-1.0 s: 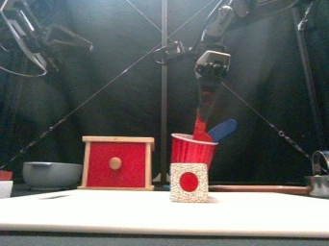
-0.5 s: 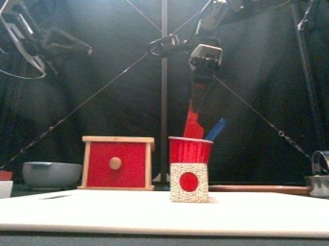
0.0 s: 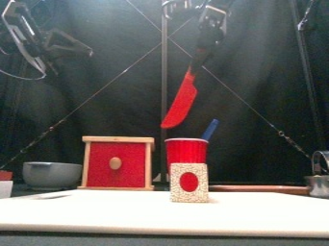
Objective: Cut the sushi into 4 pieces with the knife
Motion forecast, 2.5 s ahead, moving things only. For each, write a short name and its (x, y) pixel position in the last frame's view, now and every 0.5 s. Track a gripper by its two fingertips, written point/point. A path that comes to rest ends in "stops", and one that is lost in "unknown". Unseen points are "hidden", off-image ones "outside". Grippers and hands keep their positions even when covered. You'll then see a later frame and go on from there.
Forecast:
red plastic knife: (185, 91) (185, 84) (185, 76) (185, 70) (185, 71) (184, 75)
robot's left gripper: (82, 51)/(81, 51) (85, 44)/(85, 43) (101, 53)/(97, 29) (118, 69)/(115, 47) (135, 89)/(135, 73) (137, 90)/(137, 79)
robot's right gripper: (194, 69)/(193, 70) (205, 37)/(205, 39) (219, 49)/(218, 51) (217, 55)/(216, 57) (217, 56)/(216, 58) (216, 59)/(215, 61)

